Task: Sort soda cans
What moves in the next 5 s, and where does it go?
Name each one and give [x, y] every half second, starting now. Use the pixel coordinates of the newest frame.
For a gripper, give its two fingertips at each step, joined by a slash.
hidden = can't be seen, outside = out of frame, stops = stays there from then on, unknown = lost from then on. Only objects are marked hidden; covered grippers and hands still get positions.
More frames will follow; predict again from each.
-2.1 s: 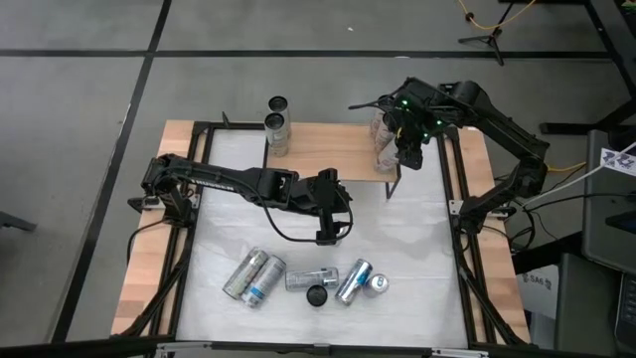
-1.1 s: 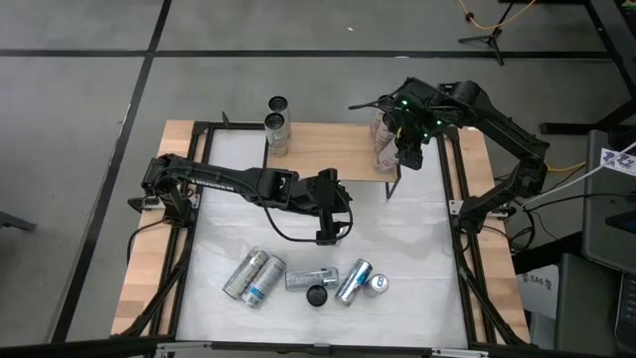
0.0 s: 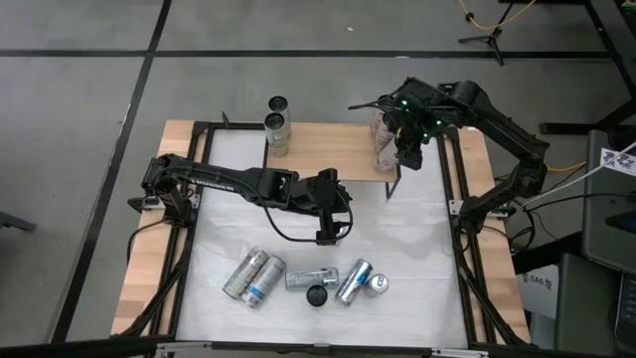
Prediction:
robot's left gripper: [352, 200]/[352, 222] [352, 200]/[352, 222] [352, 200]/[352, 222] [352, 200]/[352, 222] [352, 200]/[352, 222] [352, 200]/[352, 222] [352, 201]/[352, 223] [352, 206]/[352, 229] [350, 213]/[351, 236] [343, 205]/[350, 225] [338, 213]/[346, 231]
robot's right gripper: [397, 156]/[401, 139] [396, 156]/[400, 139] [396, 156]/[400, 139] [396, 155]/[401, 138] [397, 157]/[402, 138] [397, 157]/[404, 134] [400, 155]/[407, 132] [416, 158]/[423, 135] [422, 181]/[424, 159] [417, 195]/[415, 175] [406, 217]/[400, 195]

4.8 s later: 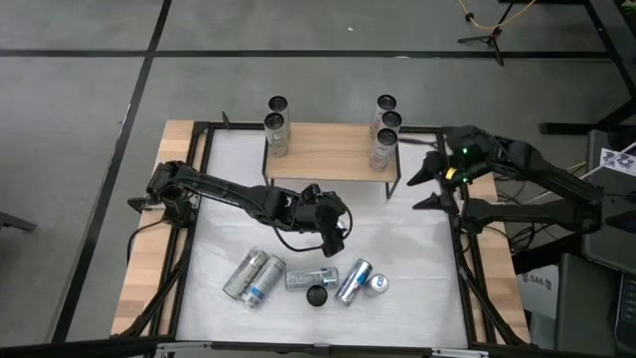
blue and silver soda can: [333, 223] hidden hidden hidden hidden hidden hidden hidden [353, 207] [349, 178] [344, 152]
robot's left gripper: [338, 210]/[346, 229] [338, 216]/[346, 234] [336, 217]/[344, 235] [335, 219]/[343, 237] [335, 222]/[343, 239] [335, 222]/[342, 237] [336, 224]/[342, 238] [349, 221]/[352, 235] [355, 197]/[357, 213] [353, 163]/[354, 179] [344, 138]/[345, 153]
robot's right gripper: [412, 209]/[407, 188] [401, 228]/[395, 204] [396, 244]/[389, 218] [390, 253]/[384, 227] stops

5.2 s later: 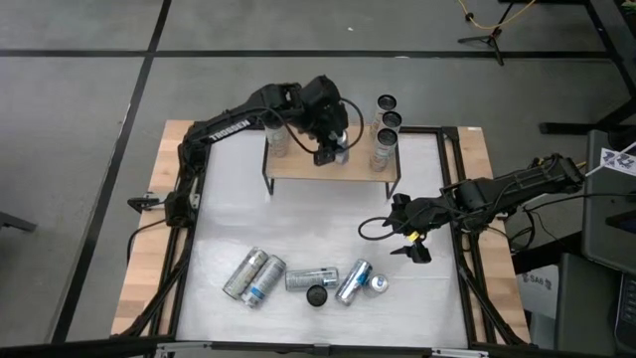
robot's left gripper: [341, 134]/[342, 149] [336, 141]/[338, 155] [337, 139]/[339, 155] [338, 138]/[340, 156] [336, 134]/[340, 154] [337, 135]/[341, 155] [337, 135]/[340, 155] [335, 130]/[340, 153] [337, 131]/[341, 155] [328, 110]/[334, 136] [310, 120]/[314, 146]
robot's right gripper: [390, 253]/[383, 227] [390, 253]/[383, 227] [390, 253]/[383, 227] [390, 253]/[383, 227] [388, 253]/[381, 227] [385, 252]/[377, 225] [384, 250]/[377, 223] [381, 249]/[373, 220] [374, 233]/[370, 204] [365, 195]/[363, 165] [344, 168]/[343, 139]

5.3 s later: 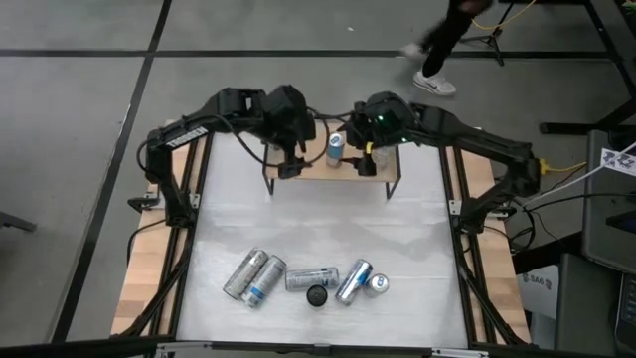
blue and silver soda can: [335, 150] [335, 150] [335, 150] [335, 149] [335, 149] [335, 150] [335, 149] [338, 141] [343, 130] [346, 125] [347, 124]
robot's left gripper: [309, 141]/[310, 167] [297, 157]/[300, 183] [302, 174]/[306, 197] [305, 181]/[308, 206] stops
robot's right gripper: [339, 159]/[338, 132] [335, 155]/[334, 128] [333, 151]/[332, 124] [336, 154]/[335, 128] [335, 156]/[333, 130] [336, 159]/[330, 133] [335, 158]/[330, 137] [336, 143]/[336, 125] [341, 131]/[344, 114] [344, 125]/[348, 109] [344, 125]/[349, 109]

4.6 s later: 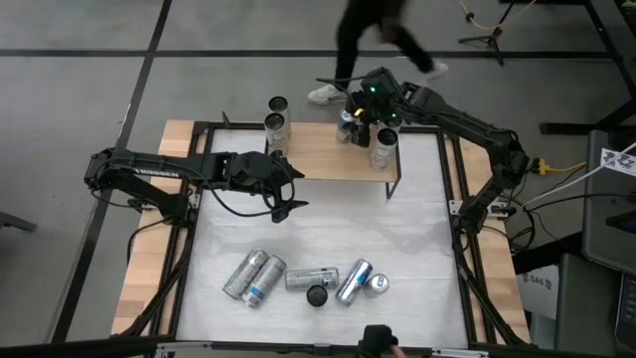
robot's left gripper: [305, 177]/[308, 202] [305, 177]/[308, 202] [305, 177]/[308, 202] [305, 177]/[308, 202] [305, 177]/[308, 202] [305, 177]/[308, 202] [305, 177]/[308, 202] [305, 177]/[308, 202] [305, 177]/[308, 202] [306, 177]/[309, 202] [311, 200]/[311, 226]
robot's right gripper: [344, 126]/[348, 110] [344, 125]/[349, 109] [344, 125]/[348, 108] [344, 123]/[349, 107] [344, 122]/[350, 105] [344, 122]/[349, 105] [344, 122]/[349, 105] [344, 122]/[350, 105] [343, 125]/[350, 102] [346, 113]/[355, 89] [348, 127]/[351, 101]

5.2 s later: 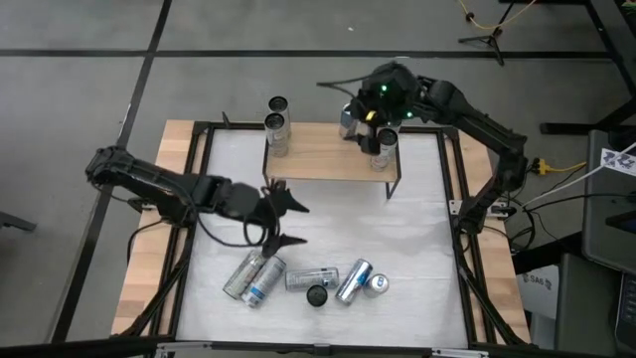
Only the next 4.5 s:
clear can with black lid: [317, 291] [317, 291] [317, 291] [317, 291] [319, 290] [320, 285] [322, 280] [314, 251] [305, 228] [302, 222]
robot's left gripper: [310, 214]/[307, 242] [307, 261]/[302, 289] [307, 282]/[305, 309] [318, 284]/[317, 310] [324, 281]/[324, 308] [327, 284]/[328, 303] [326, 271]/[328, 289] [316, 233]/[325, 249] [301, 211]/[313, 223] [302, 207]/[315, 219]
robot's right gripper: [344, 140]/[345, 113] [336, 179]/[332, 151] [337, 207]/[328, 178] [338, 207]/[328, 178] [337, 207]/[329, 178] [335, 199]/[330, 170] [335, 199]/[330, 170] [340, 201]/[335, 172] stops

